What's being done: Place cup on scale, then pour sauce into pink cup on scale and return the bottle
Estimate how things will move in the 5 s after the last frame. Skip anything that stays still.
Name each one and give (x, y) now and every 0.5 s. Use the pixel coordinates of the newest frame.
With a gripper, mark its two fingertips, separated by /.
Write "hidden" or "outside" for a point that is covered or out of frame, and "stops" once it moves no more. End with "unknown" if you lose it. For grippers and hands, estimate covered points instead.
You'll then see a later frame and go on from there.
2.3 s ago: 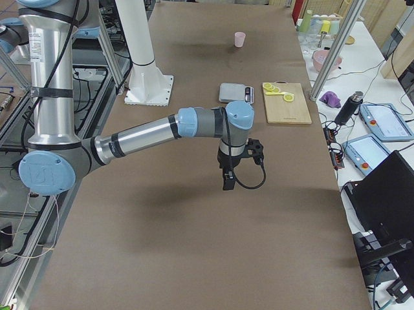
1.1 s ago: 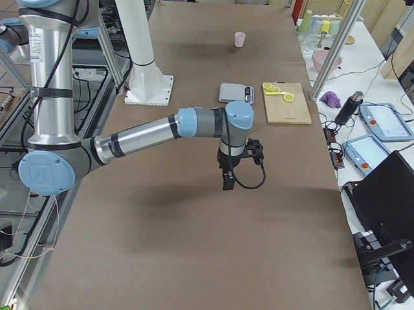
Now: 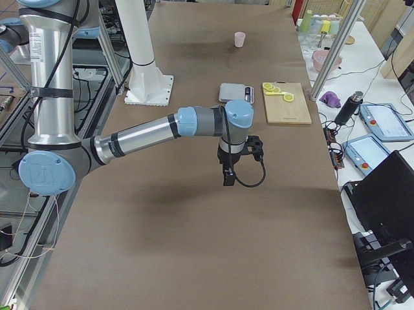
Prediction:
robot's right gripper: (222, 165)/(226, 185) (227, 159)/(232, 179) (228, 152)/(235, 172) (221, 145)/(229, 164) (214, 140)/(227, 155) (218, 125)/(231, 138) (221, 118)/(235, 129) (226, 117)/(238, 126) (229, 115)/(242, 124) (238, 114)/(249, 121) (238, 120)/(249, 127)

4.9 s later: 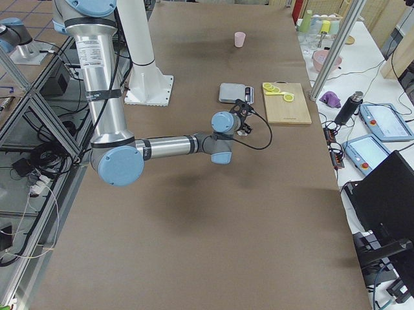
robot's right gripper: (238, 120)/(249, 127) (238, 114)/(251, 123) (239, 114)/(253, 122) (238, 113)/(252, 122) (240, 114)/(253, 123) (242, 112)/(255, 121) (239, 114)/(252, 123) (239, 116)/(251, 125) (240, 116)/(252, 125) stops

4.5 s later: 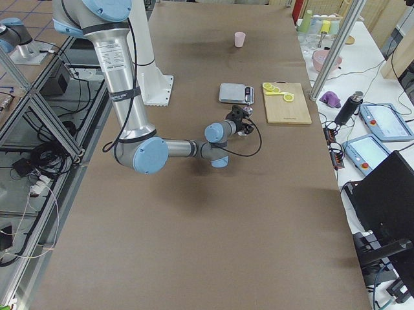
pink plastic cup: (240, 39) (240, 39) (240, 39) (240, 39) (240, 39) (240, 39) (240, 39) (240, 39) (244, 40) (243, 59) (239, 71)
clear glass sauce bottle with metal spout: (245, 122) (246, 121) (248, 118) (248, 118) (248, 119) (247, 119) (247, 122) (246, 125) (248, 128) (249, 133) (248, 135)
robot's left gripper: outside/(232, 0) outside/(232, 0) outside/(232, 0) outside outside/(238, 2) (242, 16)/(242, 20) (241, 30)/(242, 34) (239, 36)/(240, 39) (244, 39)/(244, 39) (243, 54)/(243, 54) (236, 76)/(237, 76)
robot's right gripper: (241, 117)/(252, 125) (243, 116)/(251, 123) (244, 114)/(253, 121) (246, 108)/(255, 115) (246, 110)/(254, 117) (244, 118)/(253, 125) (244, 122)/(253, 129) (244, 122)/(252, 129) (246, 123)/(255, 130) (247, 129)/(257, 135) (245, 132)/(254, 138)

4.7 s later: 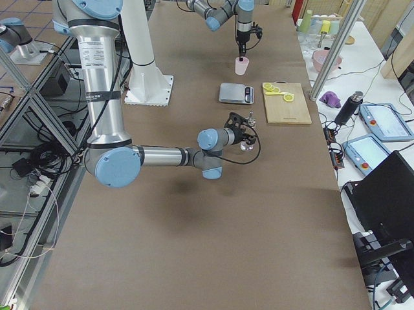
pink plastic cup: (241, 66) (238, 73) (235, 81) (234, 85) stops
clear glass sauce bottle with metal spout: (248, 135) (248, 135) (247, 135) (245, 130) (242, 117) (236, 105) (231, 99) (226, 98) (227, 98) (229, 99) (231, 98)
robot's left gripper: (241, 63)/(241, 63) (235, 79)/(235, 79) (233, 82)/(233, 83) (236, 72)/(236, 78) (239, 51)/(238, 57) (243, 33)/(240, 38) (243, 25)/(240, 30) stops
robot's right gripper: (246, 130)/(256, 136) (244, 132)/(254, 138) (244, 132)/(254, 138) (245, 129)/(254, 135) (240, 114)/(250, 120) (233, 101)/(242, 104) (226, 99)/(235, 101) (223, 98)/(232, 98) (224, 99)/(233, 98) (227, 99)/(236, 98) (230, 100)/(239, 98)

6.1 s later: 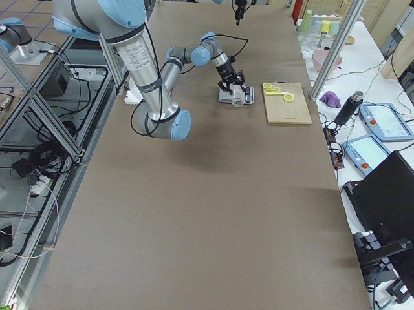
clear glass sauce bottle with metal spout: (237, 94) (238, 93) (239, 91) (241, 90) (243, 89) (242, 89) (242, 90) (242, 91) (243, 95) (245, 100) (249, 112)
robot's right gripper: (234, 97)/(244, 92) (235, 97)/(245, 92) (236, 96)/(246, 90) (238, 94)/(248, 88) (239, 94)/(249, 88) (239, 94)/(249, 88) (239, 93)/(249, 87) (238, 95)/(248, 89) (237, 97)/(247, 93) (241, 100)/(252, 100) (247, 108)/(257, 112)

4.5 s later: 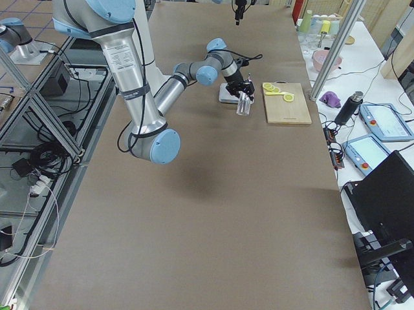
clear glass sauce bottle with metal spout: (245, 100) (249, 113) (251, 126) (248, 143) (246, 150) (243, 156) (241, 162) (240, 164) stops
robot's right gripper: (242, 101)/(252, 100) (247, 108)/(257, 112) (251, 123)/(259, 130) (246, 137)/(254, 146) (245, 148)/(253, 158) (243, 153)/(251, 162) (241, 156)/(249, 166) (241, 156)/(249, 166) (240, 157)/(249, 167) stops

